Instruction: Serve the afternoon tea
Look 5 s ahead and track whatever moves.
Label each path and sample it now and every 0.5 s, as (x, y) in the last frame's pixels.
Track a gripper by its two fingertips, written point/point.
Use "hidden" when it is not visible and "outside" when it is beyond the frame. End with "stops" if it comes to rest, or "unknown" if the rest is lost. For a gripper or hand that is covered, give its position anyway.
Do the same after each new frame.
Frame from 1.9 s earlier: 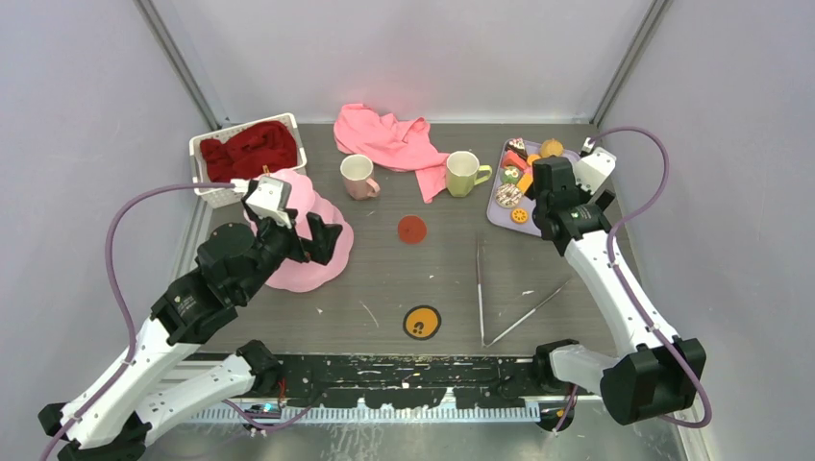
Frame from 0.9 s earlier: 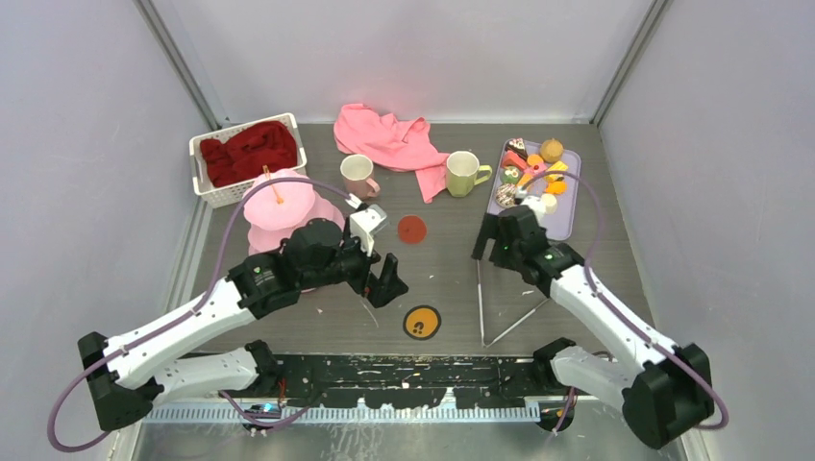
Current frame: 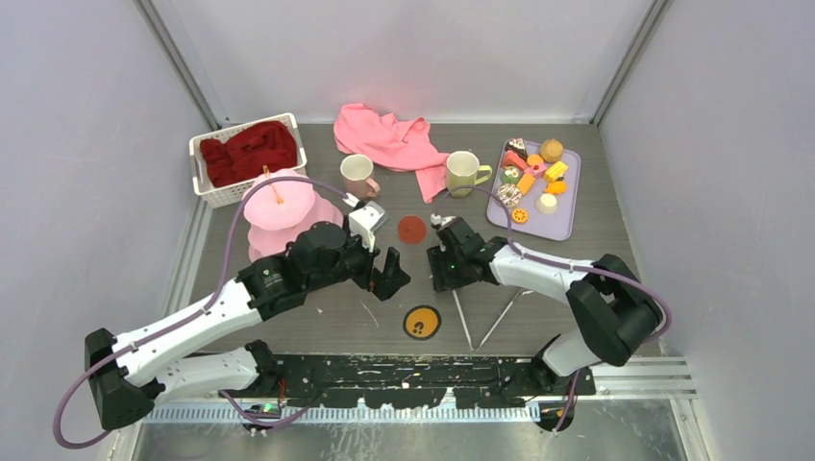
robot's left gripper: (381, 252)/(410, 276) (390, 255)/(421, 276) (420, 268)/(450, 279) (436, 283)/(448, 285) (443, 284)/(454, 286) (447, 285)/(457, 287) (435, 274)/(449, 278) (431, 275)/(442, 279) (435, 272)/(446, 276) (439, 273)/(450, 277) (447, 277)/(458, 282)
robot's right gripper: (437, 286)/(454, 281) (493, 249)/(527, 260) (513, 281)/(536, 296) (507, 284)/(521, 294) (512, 288)/(512, 288) (509, 284)/(510, 284) (508, 288)/(517, 293) (505, 283)/(517, 290) (506, 283)/(511, 285) (503, 282)/(504, 282) (494, 286)/(496, 286)

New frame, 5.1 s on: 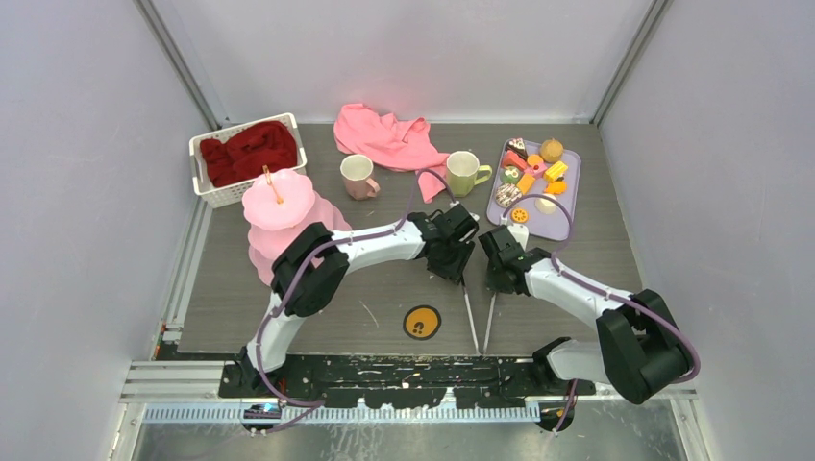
metal tongs: (480, 297) (480, 297) (477, 294) (474, 291) (472, 288) (470, 284) (474, 281) (473, 280) (468, 279) stops
robot's left gripper: (449, 279)/(460, 283) (450, 282)/(461, 286) (443, 279)/(457, 284) (434, 253)/(451, 260) (384, 235)/(415, 241) (384, 238)/(415, 243) (382, 237)/(414, 242) (382, 236)/(414, 240) (379, 233)/(411, 237) stops
robot's right gripper: (493, 286)/(495, 286) (494, 287)/(497, 287) (472, 273)/(502, 274) (464, 276)/(500, 279) (454, 303)/(490, 303) (458, 296)/(494, 297) (468, 292)/(486, 293) (468, 290)/(479, 291) (451, 285)/(486, 279) (448, 278)/(483, 271) (452, 285)/(487, 281)

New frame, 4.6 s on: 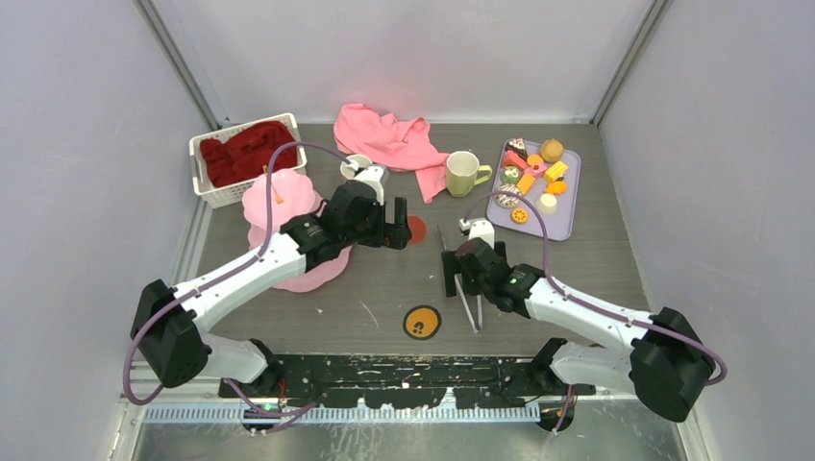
metal tongs: (466, 279) (466, 279) (466, 279) (466, 279) (466, 279) (466, 279) (465, 276) (482, 256) (519, 221) (528, 213) (529, 208)
robot's left gripper: (374, 227)/(409, 233) (375, 230)/(410, 236) (377, 229)/(411, 236) (376, 228)/(411, 236) (375, 230)/(410, 238) (375, 230)/(410, 238) (376, 230)/(411, 238) (373, 222)/(409, 230) (372, 219)/(408, 227) (373, 220)/(408, 229) (393, 238)/(427, 248)
robot's right gripper: (450, 281)/(486, 274) (455, 293)/(490, 290) (450, 283)/(483, 283) (447, 282)/(479, 283) (448, 285)/(479, 288) (453, 284)/(484, 288) (462, 282)/(473, 284) (469, 257)/(477, 258) (516, 234)/(523, 235) (517, 230)/(529, 231) (516, 232)/(531, 234)

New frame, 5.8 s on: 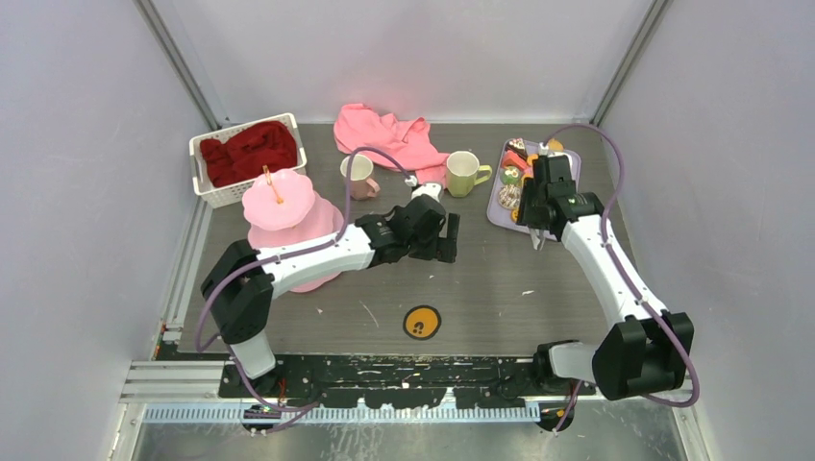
metal tongs: (532, 201) (530, 204) (530, 212) (533, 218) (537, 218) (542, 216) (549, 213) stops
pink three-tier cake stand: (295, 234) (295, 234) (295, 234) (295, 234) (295, 234) (295, 234) (295, 234) (295, 234) (295, 234) (326, 248) (343, 258)
chocolate-striped white donut: (508, 195) (508, 195) (511, 197) (516, 199) (517, 198) (527, 192) (531, 182) stops
robot's left gripper: (417, 245)/(454, 250) (416, 244)/(452, 251) (417, 245)/(452, 255) (416, 245)/(451, 255) (414, 244)/(450, 254) (412, 240)/(447, 252) (330, 148)/(377, 156) (240, 158)/(290, 159) (262, 175)/(267, 174) (288, 183)/(290, 183) (320, 202)/(321, 202)
robot's right gripper: (525, 219)/(542, 221) (522, 217)/(539, 221) (524, 223)/(540, 228) (528, 226)/(541, 232) (529, 225)/(541, 231) (538, 224)/(550, 230) (544, 218)/(557, 224) stops

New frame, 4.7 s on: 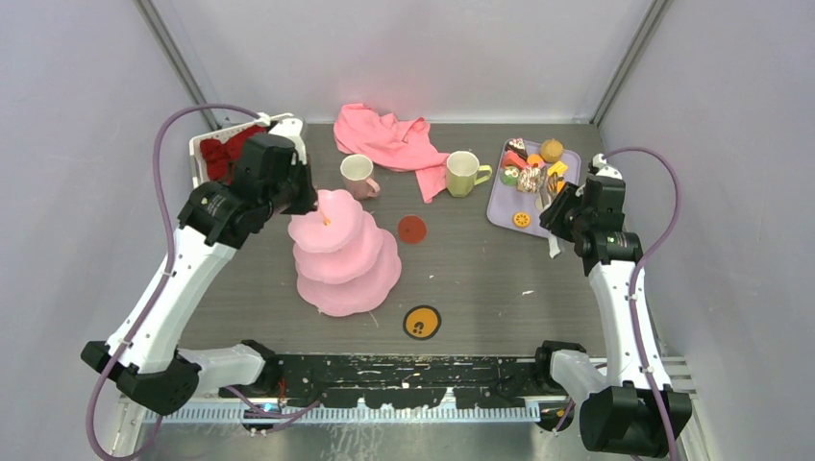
metal tongs: (549, 214) (550, 206) (534, 192) (497, 198) (455, 222) (418, 243) (408, 247) (409, 248) (419, 239) (479, 217) (527, 216)
chocolate-striped white donut: (530, 181) (533, 173) (503, 151) (453, 161) (407, 199) (368, 230) hidden hidden hidden hidden hidden
robot's left gripper: (313, 194)/(314, 194) (317, 204)/(318, 205) (307, 199)/(336, 202) (268, 167)/(312, 167) (235, 188)/(276, 174) (243, 199)/(280, 182) (249, 201)/(285, 184) (258, 203)/(293, 186) (266, 200)/(299, 183) (272, 193)/(303, 177) (261, 189)/(297, 176)
robot's right gripper: (543, 216)/(556, 222) (546, 210)/(558, 216) (540, 197)/(553, 202) (453, 211)/(465, 209) (427, 236)/(439, 232) (413, 250)/(424, 244) (399, 256)/(409, 250) (398, 259)/(412, 251) (411, 246)/(426, 238) (479, 213)/(494, 211) (535, 217)/(550, 220)

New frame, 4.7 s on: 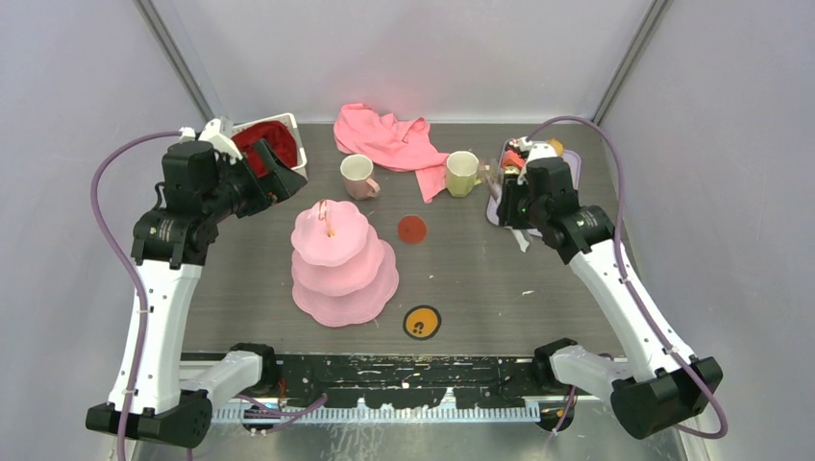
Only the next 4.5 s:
metal tongs: (506, 208) (539, 220) (549, 226) (548, 223) (547, 220) (544, 216) (493, 233) (441, 262) (406, 289) (383, 284)
round cream cake: hidden (546, 202) (546, 202) hidden hidden (540, 187) (466, 204) (393, 242) (351, 280) (330, 274)
robot's left gripper: (271, 193)/(304, 178) (257, 190)/(294, 178) (259, 186)/(297, 174) (265, 187)/(302, 176) (264, 190)/(301, 179) (264, 190)/(301, 179) (256, 185)/(295, 174) (246, 186)/(284, 172) (249, 190)/(286, 175) (249, 192)/(286, 177)
robot's right gripper: (499, 211)/(514, 210) (547, 227)/(561, 231) (541, 235)/(557, 240) (537, 232)/(554, 238) (540, 228)/(551, 232) (540, 228)/(551, 232) (495, 224)/(507, 225) (447, 273)/(457, 268) (415, 298)/(422, 289) (391, 292)/(398, 284)

